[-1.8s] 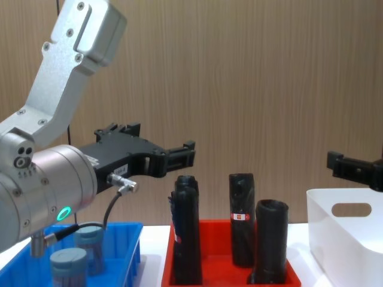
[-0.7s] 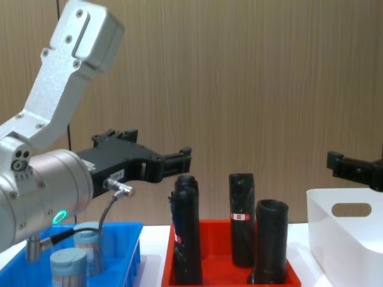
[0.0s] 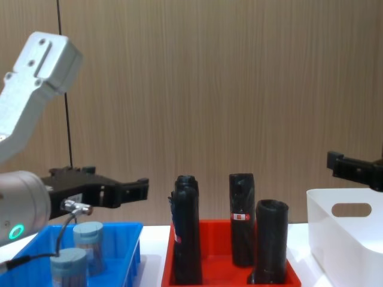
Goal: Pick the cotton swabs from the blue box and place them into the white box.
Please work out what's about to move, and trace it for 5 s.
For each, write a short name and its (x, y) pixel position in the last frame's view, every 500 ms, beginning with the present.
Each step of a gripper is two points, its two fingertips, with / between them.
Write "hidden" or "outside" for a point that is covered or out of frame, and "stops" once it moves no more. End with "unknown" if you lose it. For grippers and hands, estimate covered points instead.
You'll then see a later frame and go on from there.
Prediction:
clear swab jar with light blue lid: (69, 271) (69, 271) (69, 271) (69, 271) (69, 271) (69, 271) (69, 271) (70, 268) (75, 252) (92, 213) (123, 188)
left gripper: (145, 189)/(92, 176) (124, 210)/(72, 202) (106, 230)/(56, 227) (102, 242)/(55, 237) (100, 249)/(55, 243) (95, 256)/(51, 249) (92, 261)/(53, 254) (87, 259)/(59, 255) (88, 237)/(62, 235) (103, 198)/(75, 195) (131, 172)/(105, 168)

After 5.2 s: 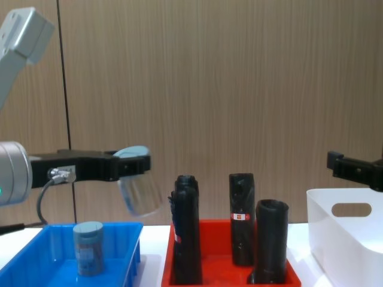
clear swab jar with light blue lid: (137, 181) (174, 177) (209, 184) (233, 189) (237, 186) stops
left gripper: (144, 163)/(119, 160) (180, 156)/(154, 152) (209, 160)/(189, 155) (226, 162)/(211, 156) (227, 158)/(213, 153) stops
right gripper: (332, 160)/(382, 151) (332, 160)/(382, 151) (332, 160)/(382, 151) (332, 160)/(382, 151) (331, 160)/(382, 150) (326, 158)/(377, 144) (324, 164)/(368, 144) (322, 170)/(356, 148) (298, 183)/(327, 155) (276, 194)/(301, 161) (260, 201)/(284, 163)

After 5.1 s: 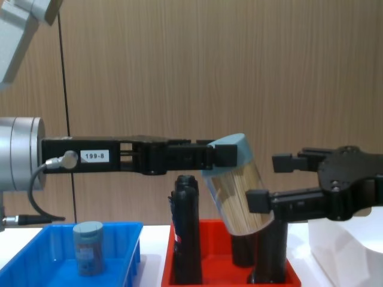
clear swab jar with light blue lid: (238, 184) (238, 184) (237, 184) (234, 185) (233, 183) (249, 175) (290, 166) (340, 156) (368, 170) (382, 182) hidden
left gripper: (227, 155)/(213, 151) (227, 155)/(213, 151) (227, 155)/(213, 151) (228, 155)/(213, 150) (228, 156)/(208, 149) (229, 157)/(202, 148) stops
right gripper: (257, 202)/(281, 164) (236, 202)/(262, 161) (224, 207)/(251, 166) (226, 202)/(249, 168) (229, 196)/(250, 167) (247, 188)/(268, 161) (286, 177)/(308, 154) (332, 165)/(357, 148) (359, 176)/(376, 164) (373, 194)/(382, 184) (372, 204)/(382, 195)

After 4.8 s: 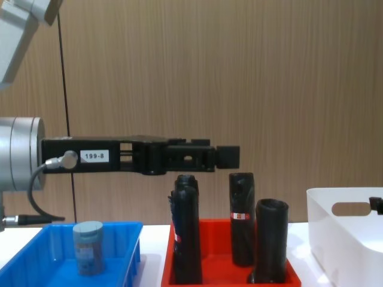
left gripper: (229, 157)/(202, 148) (230, 160)/(201, 149) (231, 171)/(194, 156) (226, 174)/(183, 157) (217, 169)/(169, 151) (205, 163)/(154, 143) (195, 156)/(141, 135) (192, 153)/(137, 133) stops
right gripper: (374, 204)/(382, 194) (370, 204)/(382, 195) (350, 195)/(382, 184) (337, 179)/(382, 167) (333, 165)/(382, 155) (332, 160)/(382, 151) (332, 160)/(382, 151) (331, 162)/(382, 152) (321, 173)/(372, 162) (302, 195)/(349, 182) (283, 212)/(327, 198)

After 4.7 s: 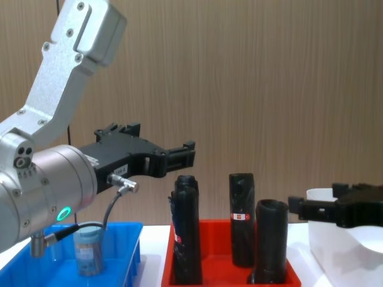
black garbage bag roll: (270, 244) (270, 244) (270, 244) (272, 243) (274, 243) (271, 232) (281, 185) (324, 138) (357, 138) (372, 185) (377, 227)
right gripper: (293, 204)/(338, 191) (276, 216)/(320, 203) (259, 228)/(301, 215) (257, 230)/(292, 218) (258, 228)/(285, 220) (258, 205)/(285, 201) (271, 153)/(299, 149) (313, 107)/(342, 104) (345, 109)/(373, 106) (355, 140)/(382, 135) (355, 157)/(382, 151)

